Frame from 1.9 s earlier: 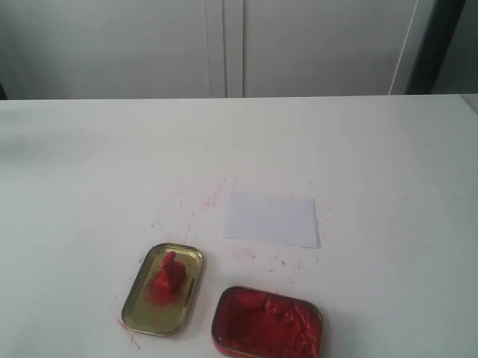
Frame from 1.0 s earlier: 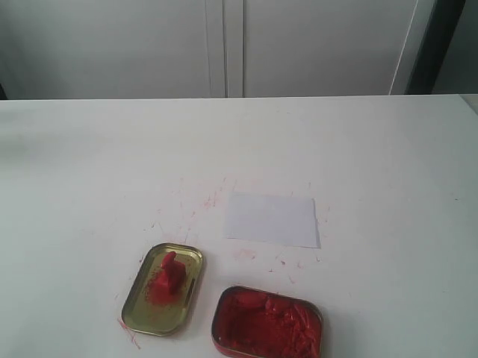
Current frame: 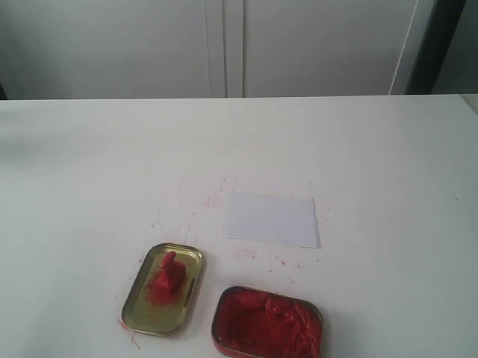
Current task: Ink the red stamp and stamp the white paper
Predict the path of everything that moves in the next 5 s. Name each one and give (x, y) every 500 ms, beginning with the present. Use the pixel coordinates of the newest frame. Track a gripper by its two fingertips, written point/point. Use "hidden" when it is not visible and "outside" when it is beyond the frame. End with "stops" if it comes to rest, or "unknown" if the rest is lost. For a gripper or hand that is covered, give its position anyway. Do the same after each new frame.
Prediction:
robot's left gripper: outside outside outside outside outside (14, 240)/(18, 241) (93, 241)/(96, 242) (160, 247)/(163, 248) (166, 244)/(169, 245) (160, 241)/(179, 248) (159, 259)/(180, 268)

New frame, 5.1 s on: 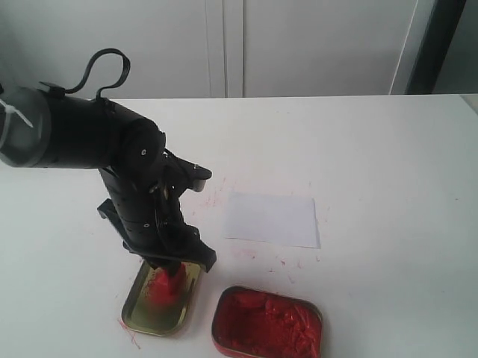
red stamp: (171, 273) (171, 273) (171, 274) (171, 274) (171, 274) (170, 263) (175, 253) (192, 267) (232, 303) (263, 290) hidden
robot's left gripper: (158, 262)/(180, 271) (158, 265)/(180, 274) (162, 261)/(183, 270) (167, 267)/(181, 273) (166, 268)/(180, 274) (165, 265)/(179, 271) (164, 237)/(178, 243) (187, 258)/(201, 264) (231, 289)/(244, 299) (267, 268)/(279, 282) (256, 284)/(262, 303)

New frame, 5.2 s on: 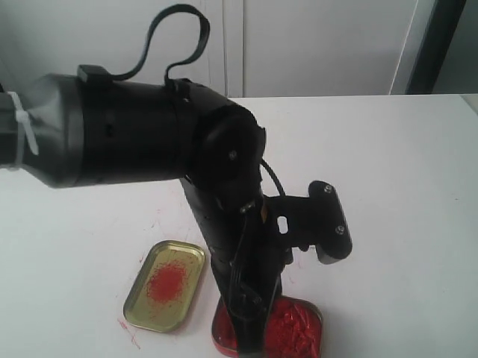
robot's left gripper: (262, 295)/(266, 314) (264, 300)/(267, 319) (265, 299)/(267, 318) (269, 312)/(272, 330) (280, 320)/(279, 339) (276, 318)/(276, 337) (277, 319)/(276, 337) (273, 331)/(272, 349) (273, 331)/(272, 349) (274, 326)/(274, 344) (268, 325)/(267, 344)

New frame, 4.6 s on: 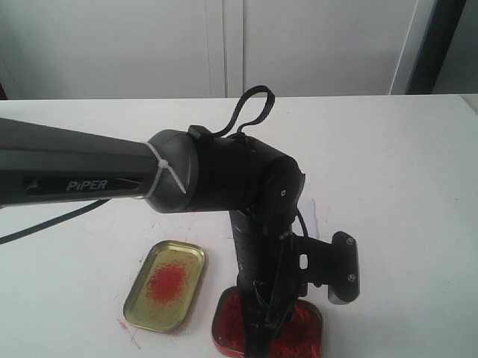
red ink tin: (267, 326) (259, 328) (258, 320) (261, 319) (265, 319) (267, 316) (265, 320) (263, 317) (263, 313) stops
robot's left gripper: (276, 324)/(275, 342) (270, 322)/(269, 340) (267, 310)/(268, 328) (268, 309)/(268, 326) (276, 310)/(276, 327) (273, 305)/(273, 322) (276, 314)/(277, 331) (274, 309)/(275, 326) (273, 305)/(275, 322) (280, 298)/(282, 314) (272, 294)/(273, 311)

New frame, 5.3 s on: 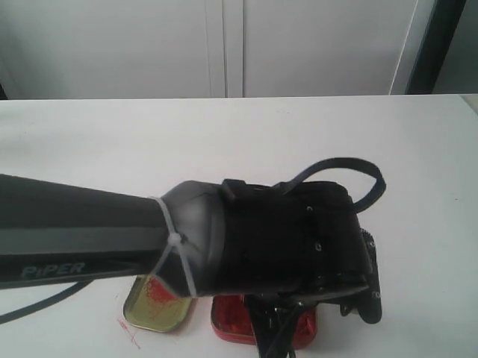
red stamp: hidden (246, 252) (245, 222) (239, 195) (248, 192) (247, 203) (248, 215) (248, 218) stops
robot's left gripper: (265, 281)/(266, 298) (252, 242)/(256, 257) (248, 210)/(253, 222) (249, 177)/(256, 187) (247, 179)/(256, 186) (247, 195)/(255, 202) (247, 210)/(256, 216) (248, 214)/(256, 221) (249, 219)/(257, 226) (250, 219)/(258, 226) (248, 211)/(256, 218)

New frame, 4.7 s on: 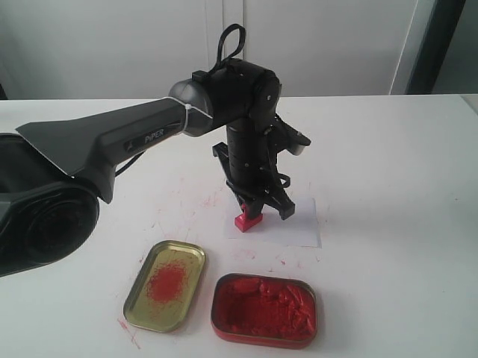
red stamp: (248, 219) (246, 219) (252, 211) (255, 207) (255, 206) (254, 200) (241, 185) (182, 201) (173, 195) (176, 177) (186, 188)
robot's left gripper: (249, 217)/(258, 224) (247, 210)/(256, 217) (255, 201)/(262, 209) (259, 198)/(266, 207) (261, 201)/(268, 211) (259, 197)/(266, 206) (253, 169)/(262, 177) (177, 192)/(186, 198) (172, 189)/(180, 192) (172, 167)/(179, 167) (189, 196)/(195, 195)

